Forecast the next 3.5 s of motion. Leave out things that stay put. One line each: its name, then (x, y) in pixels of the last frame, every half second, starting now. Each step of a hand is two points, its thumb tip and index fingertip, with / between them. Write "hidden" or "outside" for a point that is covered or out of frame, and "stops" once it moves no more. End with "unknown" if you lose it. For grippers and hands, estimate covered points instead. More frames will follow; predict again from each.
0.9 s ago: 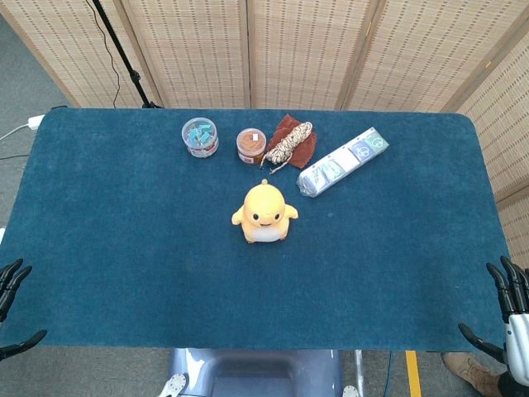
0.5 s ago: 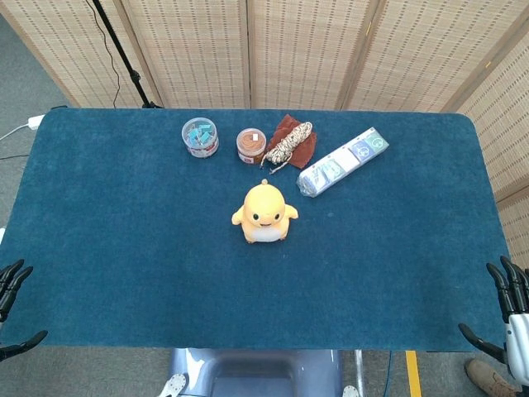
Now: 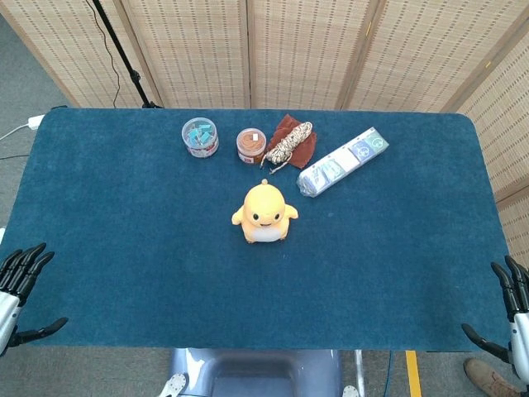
left robot hand: (67, 319)/(54, 253) (142, 270)/(131, 200) (218, 230)/(210, 163) (269, 216)/(264, 156) (298, 217)/(295, 163) (310, 222)/(308, 171) (310, 225)/(307, 175) (315, 223)/(314, 169)
right robot hand: (463, 325)/(493, 264) (466, 319)/(497, 258) (473, 312)/(506, 251) (483, 307)/(520, 246) (490, 306)/(527, 246) (496, 306)/(527, 246) stops

